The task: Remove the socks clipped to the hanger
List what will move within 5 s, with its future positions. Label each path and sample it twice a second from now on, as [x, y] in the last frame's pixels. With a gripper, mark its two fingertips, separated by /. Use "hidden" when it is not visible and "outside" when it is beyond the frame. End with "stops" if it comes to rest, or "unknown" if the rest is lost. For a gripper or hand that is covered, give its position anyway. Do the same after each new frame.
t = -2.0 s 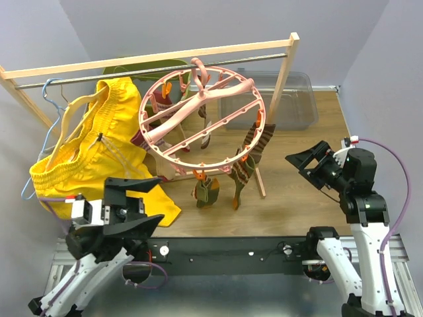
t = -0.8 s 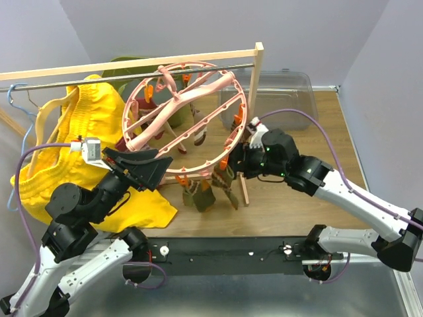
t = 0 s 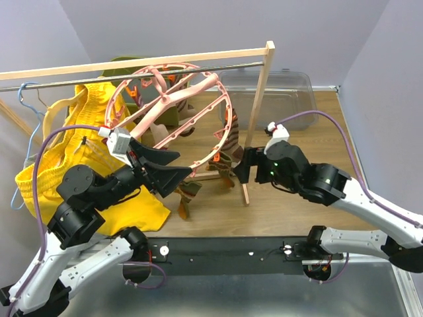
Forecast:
green sock with striped cuff: [225, 168] [217, 182] [218, 172] [216, 173] [218, 176] [216, 179] [213, 188] [215, 202] [215, 206] [211, 206] [208, 197]
green sock with striped cuff: [187, 197] [185, 205] [192, 202] [186, 197] [186, 196] [186, 202] [191, 201] [188, 198] [183, 200] [175, 201] [184, 209]
brown striped sock: [229, 139] [223, 140] [223, 137] [225, 138] [225, 139] [226, 139] [228, 138] [228, 137] [239, 150] [237, 156] [232, 151]
pink round clip hanger: [169, 117] [165, 122] [163, 124] [163, 124] [164, 125] [166, 124] [168, 121] [176, 120] [183, 122] [177, 128] [170, 124]
robot's left gripper: [180, 153]/[192, 167] [198, 162]/[204, 177] [194, 175]/[193, 198] [196, 181]/[193, 203] [196, 201]/[189, 219] [194, 194]/[189, 215] [201, 184]/[201, 203] [198, 183]/[199, 203] [199, 184]/[199, 205] [200, 199]/[200, 200] [201, 206]/[201, 206]
robot's right gripper: [235, 169]/[258, 166] [214, 187]/[229, 175] [214, 184]/[227, 170] [212, 179]/[222, 169] [216, 181]/[227, 172] [214, 181]/[216, 179] [213, 181]/[213, 181] [217, 193]/[217, 193] [223, 197]/[223, 197] [218, 194]/[218, 194] [236, 185]/[239, 179]

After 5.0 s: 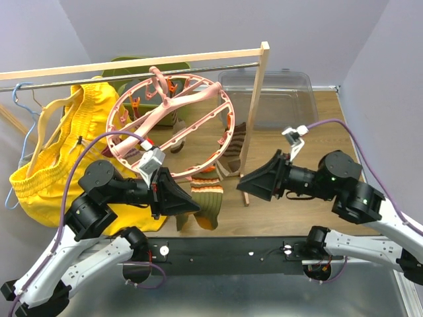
green sock with striped cuff: [208, 197] [209, 202] [206, 207] [207, 213] [206, 224] [204, 230] [208, 225] [210, 217] [244, 194] [273, 154] [295, 87]
green sock with striped cuff: [184, 209] [188, 200] [183, 206] [185, 200] [183, 201] [186, 199] [181, 210] [186, 206] [186, 199] [185, 196] [181, 202]
brown striped sock: [232, 151] [231, 141] [233, 142] [235, 145] [237, 146] [240, 145] [223, 149] [230, 135] [227, 139] [226, 144] [227, 149]
robot's left gripper: [201, 206]/[201, 206] [202, 211]/[202, 211] [201, 217]/[201, 217] [200, 220]/[200, 220] [199, 222]/[199, 222] [198, 223]/[198, 223] [205, 211]/[205, 211] [207, 206]/[207, 208] [204, 196]/[204, 209] [204, 196]/[204, 209] [197, 198]/[197, 209]
robot's right gripper: [236, 185]/[239, 179] [215, 168]/[226, 160] [211, 171]/[219, 156] [209, 173]/[215, 158] [210, 167]/[212, 162] [210, 173]/[217, 161] [216, 208]/[216, 188] [214, 204]/[214, 204] [250, 186]/[250, 186] [298, 144]/[298, 144] [301, 74]/[306, 76]

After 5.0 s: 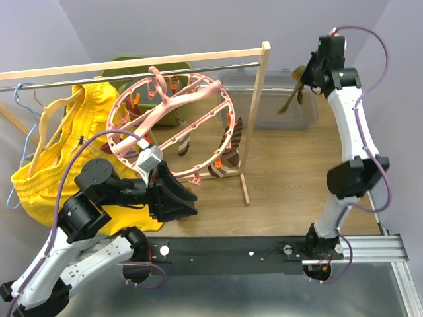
green sock with striped cuff: [295, 87] [286, 95] [276, 104] stops
green sock with striped cuff: [181, 202] [181, 201] [181, 201] [179, 205] [182, 203] [183, 205] [182, 219] [184, 226] [177, 226] [176, 221] [179, 219]
brown striped sock: [227, 149] [229, 151] [231, 152] [231, 155] [231, 151] [231, 146] [232, 142] [233, 141] [232, 143] [241, 156] [223, 141]
pink round clip hanger: [171, 124] [171, 124] [171, 125] [171, 127] [171, 125] [171, 126] [172, 128] [176, 132] [184, 133] [183, 134] [178, 130]
robot's left gripper: [198, 198]/[198, 209] [193, 195]/[195, 206] [192, 194]/[194, 203] [185, 186]/[187, 195] [166, 182]/[168, 190] [155, 180]/[158, 187] [176, 187]/[181, 202] [173, 195]/[173, 218] [177, 203]/[175, 227] [181, 216]/[181, 216] [186, 212]/[186, 212]
robot's right gripper: [302, 78]/[304, 79] [283, 111]/[304, 119] [260, 171]/[280, 174] [230, 193]/[244, 189] [176, 232]/[193, 213] [170, 202]/[183, 194] [178, 205]/[180, 203] [179, 209]/[179, 209] [174, 204]/[174, 204] [171, 207]/[172, 206] [179, 221]/[195, 210]

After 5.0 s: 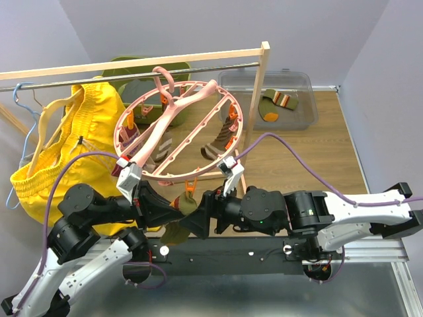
green sock with striped cuff: [179, 219] [180, 220] [180, 217] [181, 217] [182, 219] [182, 221] [182, 226] [189, 226] [197, 226] [219, 223] [231, 220]
brown striped sock: [221, 139] [231, 132] [231, 135] [233, 131] [232, 131] [231, 128] [230, 138] [230, 142] [231, 146] stops
robot's left gripper: [186, 212]/[186, 212] [189, 208]/[189, 208] [191, 207]/[191, 207] [191, 206]/[191, 206] [191, 211]/[191, 211] [191, 217]/[191, 217] [191, 218]/[191, 218] [190, 219]/[190, 219] [191, 217]/[191, 219] [191, 208]/[191, 221] [194, 206]/[194, 217]
robot's right gripper: [180, 221]/[197, 209] [173, 191]/[198, 181] [173, 188]/[196, 180] [185, 180]/[195, 177] [190, 178]/[198, 175] [192, 178]/[200, 176] [189, 196]/[213, 185] [190, 220]/[205, 204] [191, 213]/[191, 213] [233, 218]/[233, 218] [251, 196]/[251, 196]

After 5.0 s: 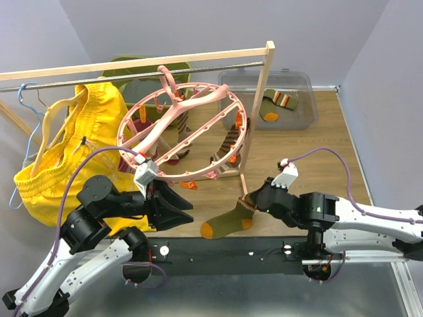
green sock with striped cuff: [232, 219] [264, 176] [303, 87] [278, 97] [260, 115] stops
brown striped sock: [231, 146] [233, 151] [233, 151] [233, 153] [233, 154] [234, 155] [236, 159] [232, 165] [224, 178] [212, 201] [206, 212]
pink round clip hanger: [181, 130] [179, 131] [177, 131] [178, 133] [178, 133] [177, 133] [174, 133] [174, 132] [174, 133] [171, 133] [169, 133]
robot's left gripper: [194, 207]/[194, 217] [192, 207]/[192, 218] [191, 206]/[191, 217] [189, 205]/[190, 216] [189, 204]/[190, 215] [188, 202]/[190, 213] [177, 202]/[179, 215] [167, 201]/[169, 217] [177, 197]/[178, 214] [173, 208]/[169, 225] [184, 202]/[181, 218]
robot's right gripper: [253, 194]/[253, 194] [277, 142]/[277, 142] [299, 57]/[299, 57] [275, 80]/[288, 86] [269, 127]/[287, 133] [244, 180]/[257, 178] [231, 175]/[244, 175] [230, 168]/[233, 168] [219, 188]/[219, 188] [201, 225]/[201, 225] [203, 220]/[203, 220]

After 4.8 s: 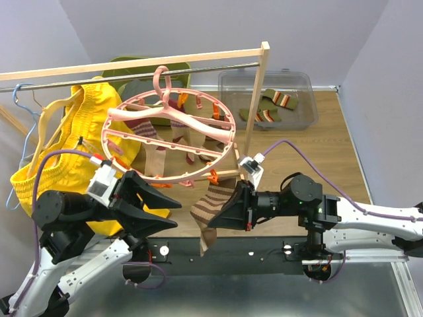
brown striped sock: [212, 210] [193, 217] [194, 217] [196, 215] [198, 212] [198, 213] [198, 215] [195, 222] [193, 226] [201, 223] [213, 218]
pink round clip hanger: [168, 133] [171, 131] [167, 131] [170, 129] [172, 127] [171, 128] [169, 129] [169, 132] [174, 134] [177, 133] [178, 132]
robot's left gripper: [181, 205]/[177, 222] [189, 200]/[186, 218] [187, 203]/[184, 223] [190, 211]/[190, 211] [191, 213]/[191, 213] [190, 215]/[190, 215] [190, 218]/[190, 218] [188, 220]/[188, 220] [189, 220]/[189, 220] [192, 217]/[192, 217] [194, 208]/[193, 225]
robot's right gripper: [207, 222]/[207, 222] [192, 220]/[192, 220] [193, 220]/[193, 220] [194, 219]/[194, 212] [209, 199]/[218, 185] [197, 188]/[210, 173] [192, 183]/[202, 171] [199, 175]/[199, 175] [198, 192]/[214, 177] [199, 222]/[205, 201] [212, 212]/[212, 212]

